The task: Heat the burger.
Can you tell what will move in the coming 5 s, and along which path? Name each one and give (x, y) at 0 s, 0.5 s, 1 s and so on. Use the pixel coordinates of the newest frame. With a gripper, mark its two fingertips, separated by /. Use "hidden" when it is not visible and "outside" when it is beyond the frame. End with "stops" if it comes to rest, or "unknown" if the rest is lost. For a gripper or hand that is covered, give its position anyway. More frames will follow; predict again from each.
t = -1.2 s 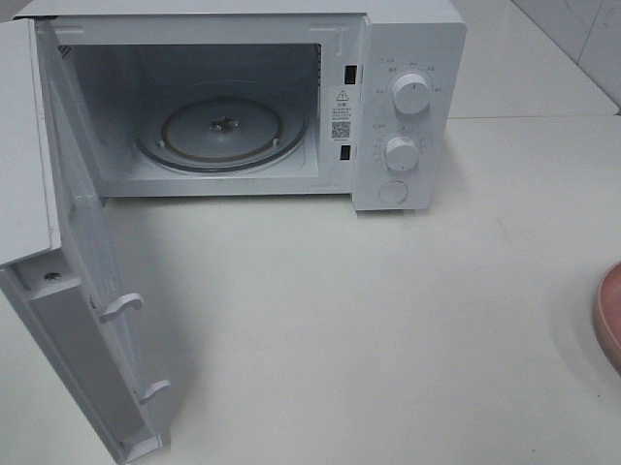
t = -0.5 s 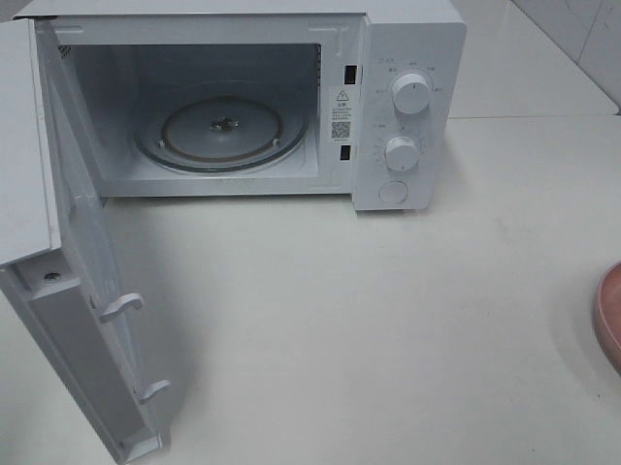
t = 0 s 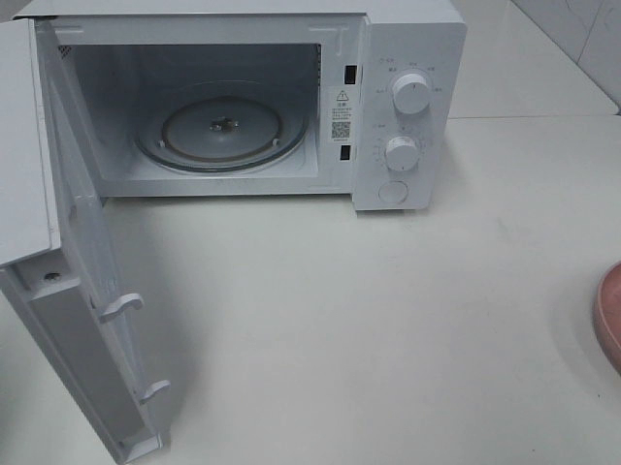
white microwave door: (66, 229) (66, 229) (66, 229) (88, 218) (143, 192) (173, 166) (188, 141) (196, 123) (196, 118) stops
black robot gripper: outside outside outside outside (139, 220)/(124, 167) (169, 196)/(148, 149) (220, 156)/(187, 119) (265, 120)/(223, 90) (302, 119)/(261, 90) (310, 134)/(274, 111) (287, 190)/(262, 162)

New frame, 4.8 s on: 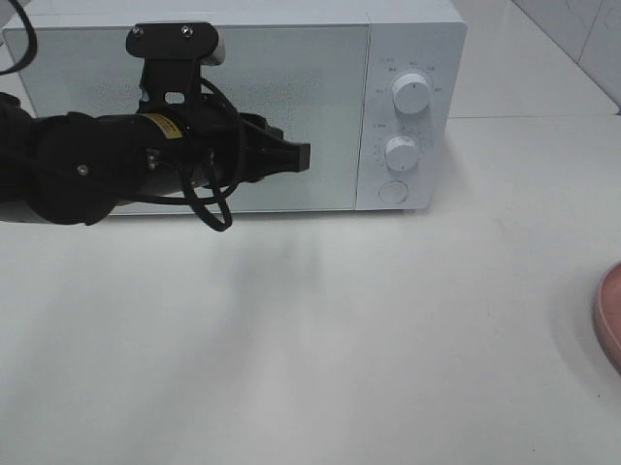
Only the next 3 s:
black robot gripper: (308, 156)/(279, 138) (257, 242)/(235, 199) (226, 294)/(208, 235) outside outside outside outside

